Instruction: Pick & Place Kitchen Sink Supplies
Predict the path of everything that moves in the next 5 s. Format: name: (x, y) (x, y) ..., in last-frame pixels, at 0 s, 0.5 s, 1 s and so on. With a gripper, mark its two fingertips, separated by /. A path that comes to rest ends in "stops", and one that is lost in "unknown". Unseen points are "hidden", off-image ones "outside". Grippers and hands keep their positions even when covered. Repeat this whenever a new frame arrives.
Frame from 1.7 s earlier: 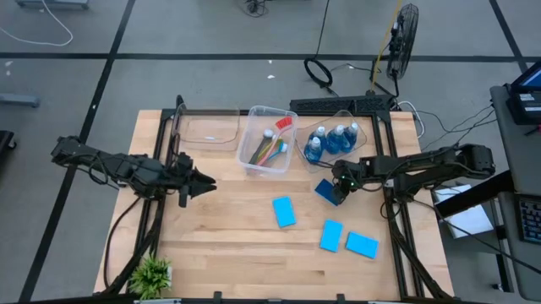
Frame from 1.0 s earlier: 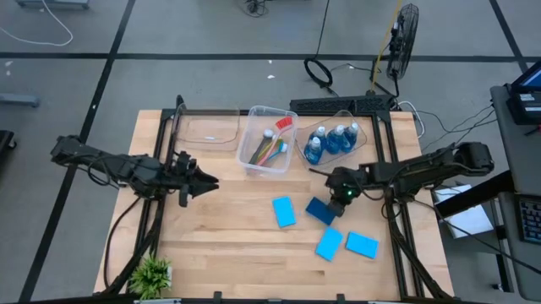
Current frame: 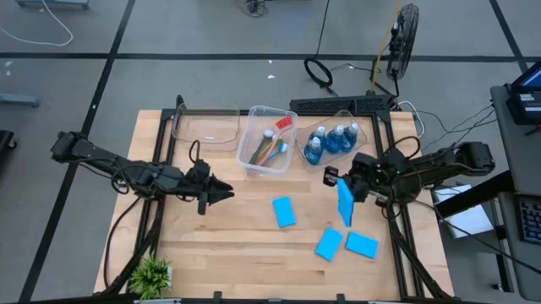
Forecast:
blue sponge with dark scouring side: (345, 202) (317, 198) (297, 187) (290, 169) (282, 159) (270, 157) (259, 157) (258, 157) (257, 157) (249, 152) (222, 146)
robot's left gripper: (234, 189)/(234, 195) (235, 187)/(235, 193) (235, 183)/(235, 190) (235, 176)/(235, 183) (234, 169)/(234, 180) (241, 162)/(244, 178) (244, 155)/(250, 170) (252, 151)/(257, 166) (257, 156)/(259, 162) (254, 157)/(254, 158) (221, 146)/(222, 146)
robot's right gripper: (341, 199)/(341, 199) (319, 199)/(319, 199) (300, 187)/(300, 187) (298, 167)/(298, 167) (291, 156)/(291, 156) (279, 153)/(279, 153) (268, 158)/(268, 158) (267, 158)/(267, 158) (266, 161)/(266, 161) (266, 165)/(267, 163) (277, 176)/(279, 169)

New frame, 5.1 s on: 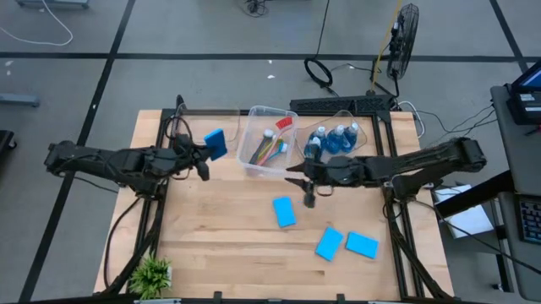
blue sponge with dark scouring side: (216, 144) (215, 145) (216, 144) (210, 134) (205, 124) (200, 113) (191, 117) (192, 121) (193, 123) (192, 126) (193, 128)
robot's left gripper: (217, 146)/(218, 146) (217, 147)/(217, 147) (217, 146)/(217, 146) (216, 144)/(216, 144) (213, 123)/(214, 123) (202, 114)/(202, 114) (192, 116)/(192, 116) (192, 120)/(192, 120) (193, 122)/(193, 122) (191, 123)/(193, 123) (185, 120)/(195, 123)
robot's right gripper: (283, 178)/(285, 171) (323, 173)/(323, 167) (342, 173)/(342, 167) (347, 174)/(347, 169) (355, 173)/(354, 167) stops

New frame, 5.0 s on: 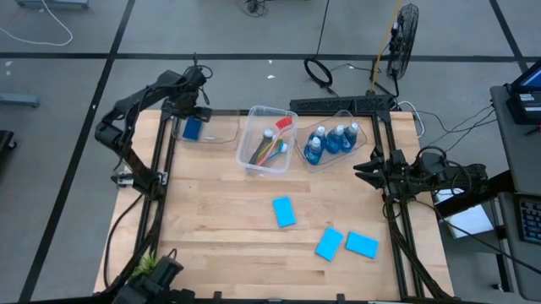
light blue sponge: (284, 211) (284, 211) (284, 211) (284, 211) (284, 211) (284, 211) (284, 211) (281, 211) (271, 210) (256, 210) (248, 211)
robot's left gripper: (185, 120)/(195, 123) (197, 120)/(207, 123) (230, 147)/(239, 151) (258, 181)/(268, 183) (274, 203)/(284, 205) (271, 211)/(282, 211) (269, 214)/(280, 214) (265, 212)/(268, 213) (265, 212)/(265, 213) (242, 207)/(242, 207) (240, 208)/(240, 208)

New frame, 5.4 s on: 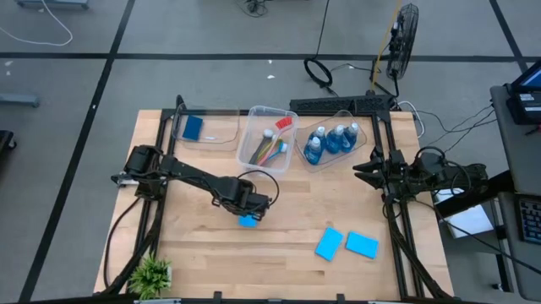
light blue sponge: (248, 212) (249, 213) (248, 212) (241, 208) (222, 190) (205, 157) (202, 119) (204, 112) (203, 114) (203, 116) (205, 123)
robot's left gripper: (240, 209)/(240, 209) (240, 210)/(240, 210) (240, 210)/(240, 210) (232, 209)/(232, 209) (214, 189)/(214, 189) (198, 157)/(198, 157) (192, 113)/(192, 113) (200, 112)/(200, 112) (200, 118)/(200, 118) (197, 115)/(197, 115) (198, 123)/(198, 123)

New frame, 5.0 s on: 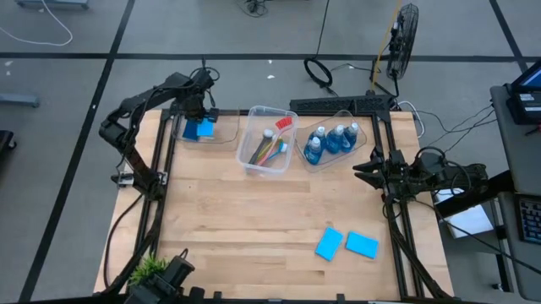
robot's left gripper: (198, 123)/(198, 123) (198, 119)/(198, 119) (201, 124)/(201, 124) (199, 124)/(202, 125) (191, 128)/(201, 131) (189, 123)/(202, 126) (196, 120)/(208, 123) (222, 127)/(232, 133) (229, 148)/(236, 156) (224, 154)/(231, 163) (216, 163)/(220, 170)
robot's right gripper: (354, 174)/(353, 169) (354, 174)/(353, 169) (354, 174)/(353, 169) (354, 174)/(353, 169) (354, 174)/(353, 169) (354, 174)/(353, 169) (355, 173)/(353, 168) (355, 173)/(353, 168) (357, 171)/(355, 167) (358, 180)/(355, 175) (342, 192)/(339, 188)

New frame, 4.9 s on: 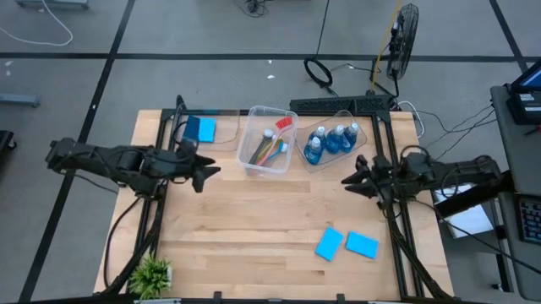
light blue sponge: (329, 243) (329, 243) (329, 243) (329, 243) (329, 243) (329, 243) (329, 243) (330, 244) (329, 243) (322, 233) (314, 222)
robot's left gripper: (217, 161)/(221, 168) (212, 165)/(216, 173) stops
robot's right gripper: (345, 187)/(342, 182) (340, 206)/(337, 202) (330, 228)/(328, 223) (329, 240)/(326, 234) (329, 246)/(324, 238) (328, 245)/(322, 236) (328, 243)/(321, 234) (330, 239)/(324, 231) (331, 236)/(326, 231) (325, 224)/(325, 224) (303, 213)/(303, 213)

